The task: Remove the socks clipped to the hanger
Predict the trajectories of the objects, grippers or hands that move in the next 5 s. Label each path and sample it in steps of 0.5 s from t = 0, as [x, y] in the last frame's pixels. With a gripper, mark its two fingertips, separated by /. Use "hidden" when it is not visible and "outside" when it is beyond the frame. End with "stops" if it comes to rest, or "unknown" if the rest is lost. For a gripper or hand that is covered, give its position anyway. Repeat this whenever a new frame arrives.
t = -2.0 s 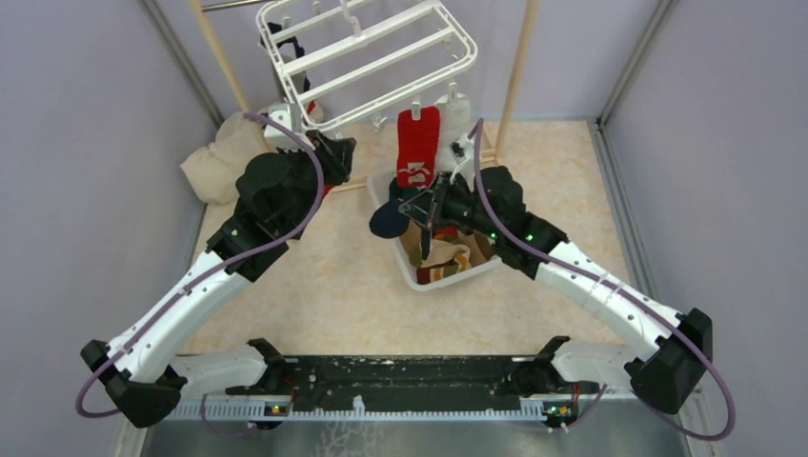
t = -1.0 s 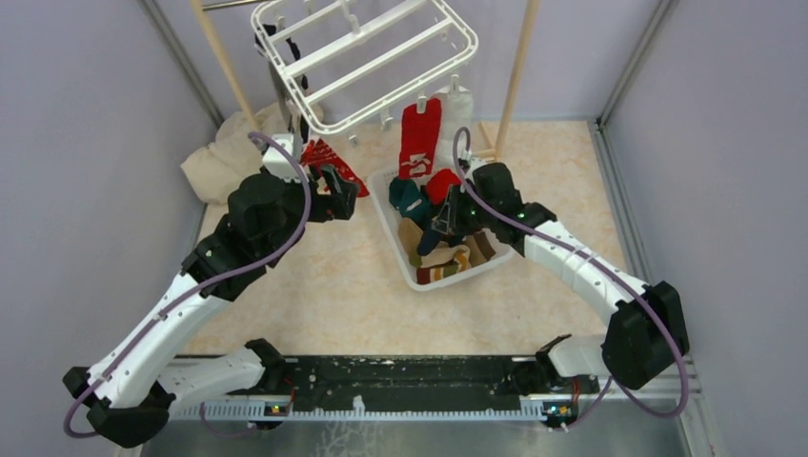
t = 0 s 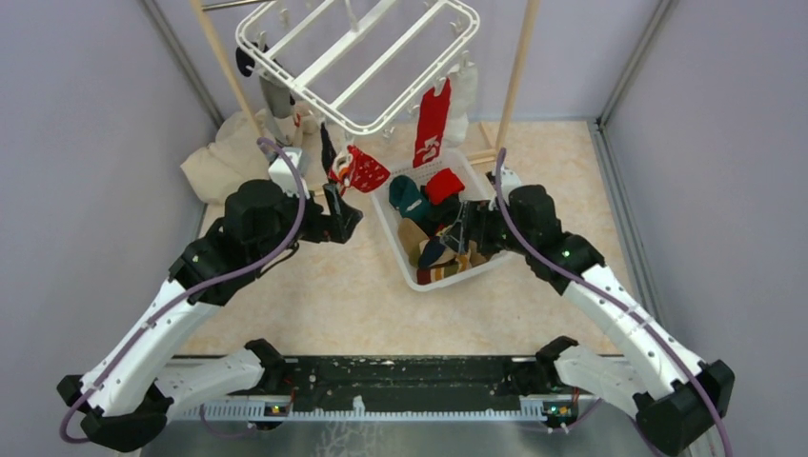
red snowflake Christmas sock: [359, 169] [369, 169] [383, 164] [389, 162] [380, 163] [363, 166] [354, 170] [350, 171] [349, 172] [351, 173] [357, 173]
navy sock with red cuff: [330, 158] [343, 167] [350, 165] [351, 165] [345, 163] [333, 158] [326, 156] [324, 155] [325, 156] [329, 159] [335, 161]
robot's left gripper: [324, 207]/[360, 213] [317, 227]/[349, 232] [319, 230]/[352, 232] [335, 220]/[369, 223] [339, 210]/[374, 214] [338, 207]/[373, 212] [330, 211]/[366, 215] [308, 238]/[344, 240] [309, 241]/[345, 243] stops
robot's right gripper: [443, 237]/[469, 234] [456, 244]/[482, 242] [458, 233]/[465, 232] [448, 232]/[453, 231] [432, 241]/[440, 240] [436, 211]/[459, 207] [437, 211]/[457, 208] [393, 183]/[411, 180] [345, 182]/[367, 177] [328, 162]/[354, 159] [328, 164]/[350, 163]

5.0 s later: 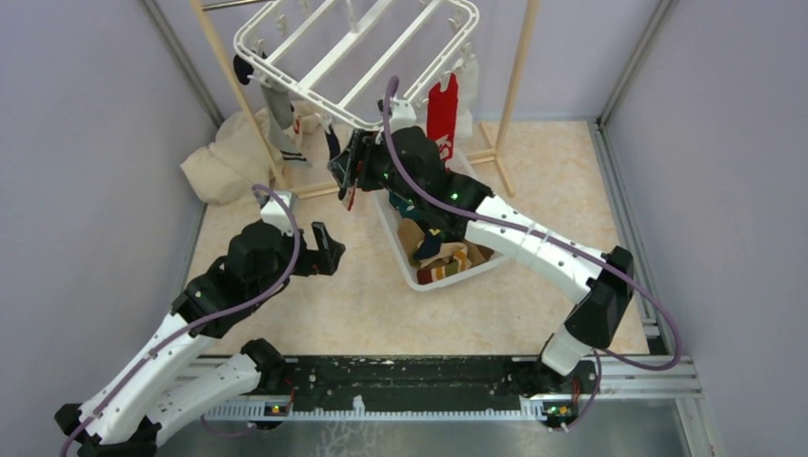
robot's left gripper: [307, 243]/[343, 246] [309, 243]/[345, 246] [313, 238]/[348, 241] [320, 220]/[355, 225] [329, 207]/[364, 215] [347, 199]/[370, 206] [361, 201]/[361, 201] [351, 204]/[351, 204] [350, 204]/[350, 204] [348, 199]/[348, 199] [351, 192]/[351, 192]
robot's right gripper: [330, 165]/[350, 163] [346, 176]/[356, 175] [357, 168]/[357, 168] [359, 168]/[360, 168] [351, 172]/[352, 172] [350, 174]/[350, 174] [350, 175]/[350, 175] [360, 184]/[367, 184] [387, 188]/[398, 187] [389, 167]/[396, 165] [361, 168]/[367, 165]

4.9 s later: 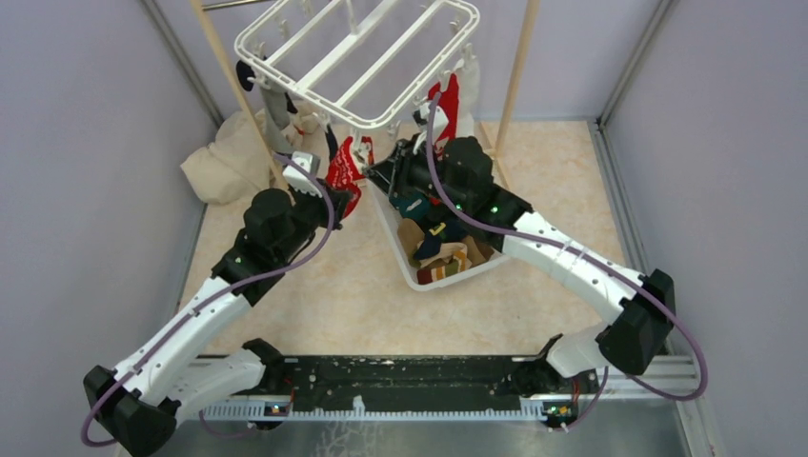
red snowflake Christmas sock: [348, 175] [346, 178] [353, 180] [355, 178] [358, 175] [363, 177] [365, 176] [364, 175] [362, 174] [368, 174] [377, 175]
robot's left gripper: [351, 192]/[351, 192] [359, 200]/[359, 200] [360, 205]/[360, 205] [363, 205]/[363, 205] [359, 196]/[360, 196] [360, 199]/[361, 199] [362, 200]/[363, 200] [363, 202]/[365, 202] [364, 204]/[366, 203] [358, 209]/[371, 206] [354, 211]/[374, 208]
robot's right gripper: [364, 170]/[370, 168] [346, 156]/[353, 153] [363, 188]/[374, 182] [382, 226]/[398, 218] [371, 234]/[390, 219] [359, 243]/[380, 225] [354, 241]/[376, 223] [348, 227]/[374, 211] [357, 218]/[373, 210] [369, 213]/[369, 213] [389, 216]/[389, 216]

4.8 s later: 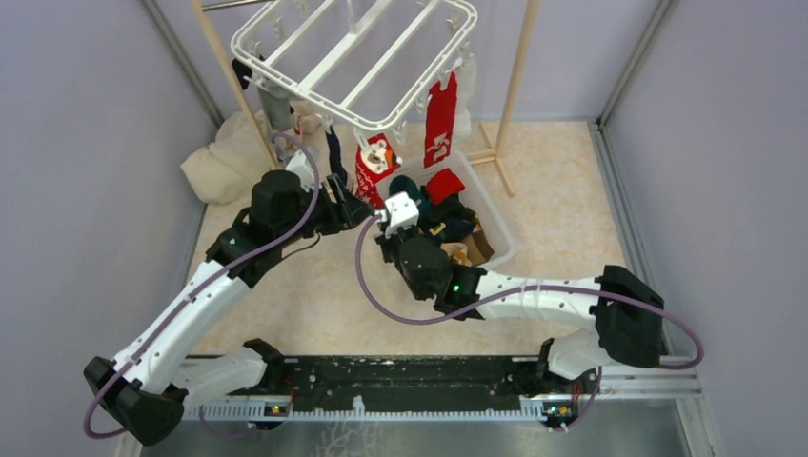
robot's left gripper: [355, 212]/[373, 208] [357, 204]/[378, 204] [349, 177]/[368, 181] [352, 167]/[370, 173] [354, 155]/[372, 162] [353, 144]/[372, 152] [357, 133]/[374, 141] [356, 127]/[372, 136] [359, 126]/[372, 133] [359, 126]/[373, 132] [358, 121]/[369, 126]
robot's right gripper: [381, 218]/[381, 218] [398, 205]/[398, 205] [395, 212]/[395, 212] [388, 221]/[388, 221] [388, 223]/[388, 223] stops

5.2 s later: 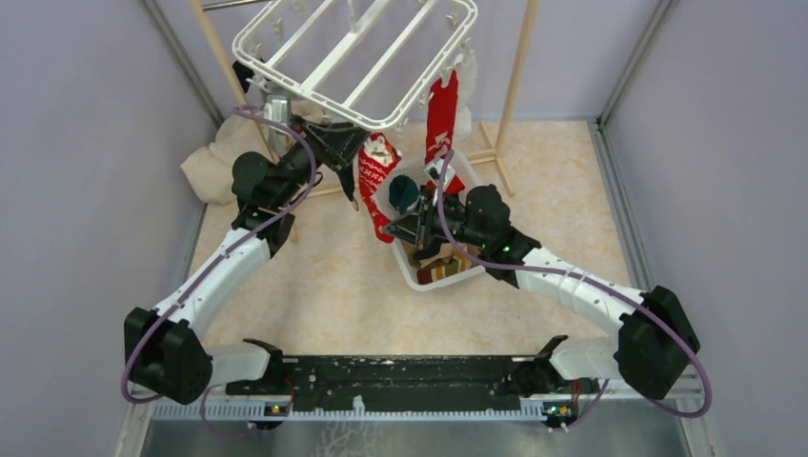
red snowflake Christmas sock: [376, 183] [384, 215] [396, 228] [409, 208] [424, 185] [432, 183] [436, 186] stops
robot's left gripper: [360, 122]/[369, 125] [365, 121]/[367, 122] [359, 127]/[370, 130] [351, 145]/[368, 150] [341, 172]/[357, 180] [338, 197]/[353, 205] [329, 215]/[348, 225] [319, 241]/[339, 251] [306, 260]/[329, 271] [309, 269]/[330, 276] [313, 248]/[337, 252]
robot's right gripper: [384, 226]/[384, 226] [384, 227]/[384, 226] [392, 225]/[392, 225] [401, 190]/[401, 189] [417, 162]/[418, 162] [419, 209]/[432, 205] [426, 216]/[456, 208] [449, 254]/[478, 249] [450, 274]/[478, 268] [449, 283]/[475, 278] [435, 261]/[463, 259]

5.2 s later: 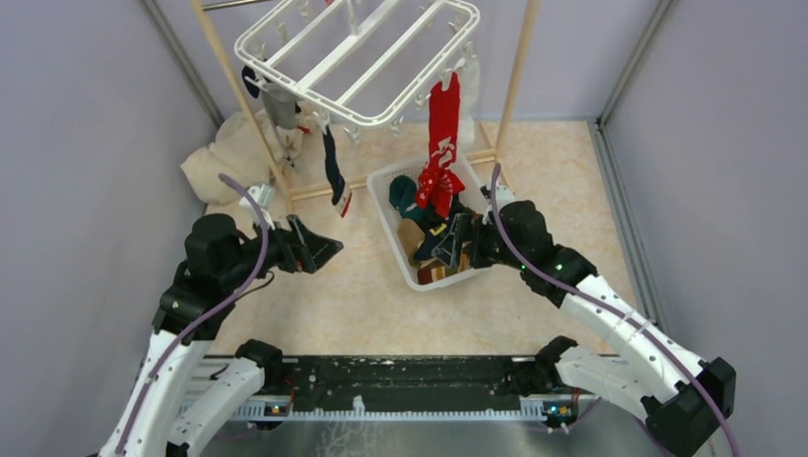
navy sock with red cuff: [336, 170] [343, 166] [340, 167] [343, 167] [338, 165] [335, 166] [330, 167] [339, 170] [357, 170] [364, 172] [368, 174]
robot's left gripper: [316, 239]/[341, 243] [326, 216]/[354, 217] [326, 207]/[355, 206] [336, 196]/[356, 195] [342, 195]/[362, 193] [346, 188]/[348, 187] [341, 184]/[341, 184] [351, 201]/[351, 201] [377, 194]/[377, 194] [390, 206]/[390, 206] [392, 208]/[392, 208]
robot's right gripper: [434, 250]/[462, 248] [419, 211]/[446, 205] [419, 208]/[445, 201] [419, 208]/[445, 202] [419, 212]/[445, 206] [419, 214]/[445, 208] [420, 217]/[444, 211] [406, 210]/[428, 199] [400, 225]/[422, 214] [388, 213]/[409, 199] [386, 217]/[406, 197]

